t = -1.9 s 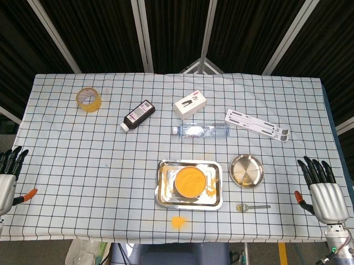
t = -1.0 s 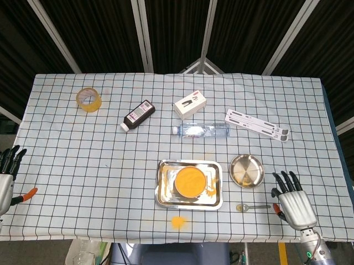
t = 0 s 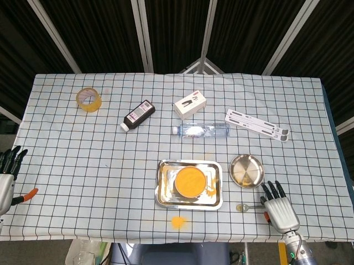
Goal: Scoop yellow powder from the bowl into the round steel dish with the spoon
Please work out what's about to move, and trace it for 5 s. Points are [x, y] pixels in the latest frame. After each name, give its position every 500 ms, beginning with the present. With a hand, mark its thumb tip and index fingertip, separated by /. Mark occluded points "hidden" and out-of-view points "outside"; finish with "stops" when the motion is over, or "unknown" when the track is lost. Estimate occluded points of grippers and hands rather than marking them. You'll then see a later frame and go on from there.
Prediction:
clear spoon: [252, 208] [252, 208] [252, 208] [252, 209] [250, 200] [245, 186] [226, 182] [212, 178] [206, 181] [202, 184] [201, 185]
right robot hand: [265, 212]/[263, 204] [264, 210]/[262, 203] [264, 209]/[262, 204] [264, 210]/[263, 205] [262, 202]/[262, 197] [257, 188]/[259, 184] [238, 184]/[239, 179] [224, 180]/[224, 174] [218, 182]/[217, 175] [214, 184]/[213, 176] [216, 185]/[216, 177]

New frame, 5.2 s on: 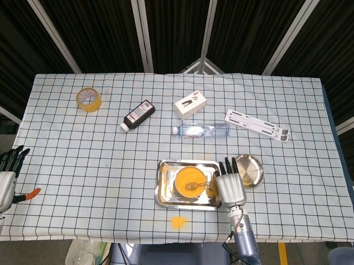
right robot hand: [218, 185]/[217, 178] [223, 185]/[222, 179] [221, 185]/[220, 178] [219, 185]/[218, 178] [216, 188]/[215, 182] [215, 189]/[214, 183] [213, 188]/[211, 182] [210, 188]/[209, 182] stops

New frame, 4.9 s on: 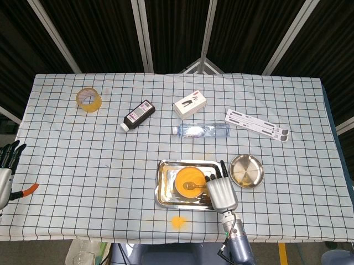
clear spoon: [199, 187] [199, 187] [200, 190] [201, 186] [200, 182] [203, 177] [205, 177] [203, 180] [204, 179] [205, 178] [203, 180]
right robot hand: [209, 188]/[207, 181] [208, 189]/[207, 182] [209, 189]/[207, 183] [209, 188]/[208, 181] [208, 185]/[207, 179] [208, 181]/[207, 175] [207, 181]/[206, 176] [203, 184]/[203, 179] [204, 182]/[204, 177] [205, 181]/[205, 176] [202, 184]/[201, 179]

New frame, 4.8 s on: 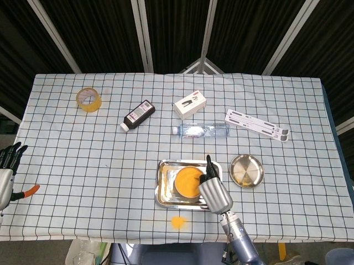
clear spoon: [203, 180] [202, 181] [200, 183] hidden hidden hidden [194, 187] [198, 185] hidden hidden [202, 184]
right robot hand: [202, 183]/[202, 179] [200, 184]/[200, 179] [197, 187]/[197, 181] [196, 185]/[195, 180] [194, 184]/[193, 179] [191, 186]/[190, 180] [190, 188]/[189, 182] [195, 186]/[193, 180] [197, 185]/[196, 179] [197, 185]/[195, 180] [200, 185]/[199, 179]

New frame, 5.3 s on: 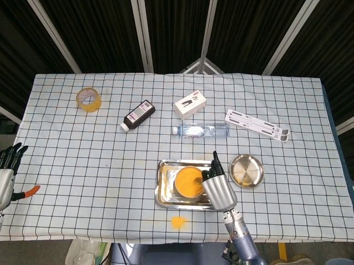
clear spoon: [208, 181] [210, 180] [211, 179] [205, 184] [204, 182] [213, 176] [235, 171] [256, 170] [255, 172] stops
right robot hand: [206, 181]/[205, 175] [207, 179]/[205, 173] [208, 178]/[207, 173] [202, 184]/[201, 178] [200, 183]/[199, 177] [209, 176]/[207, 170] [236, 170]/[235, 163] [262, 172]/[264, 165] [262, 174]/[265, 164] [267, 176]/[269, 151] [278, 176]/[278, 149]

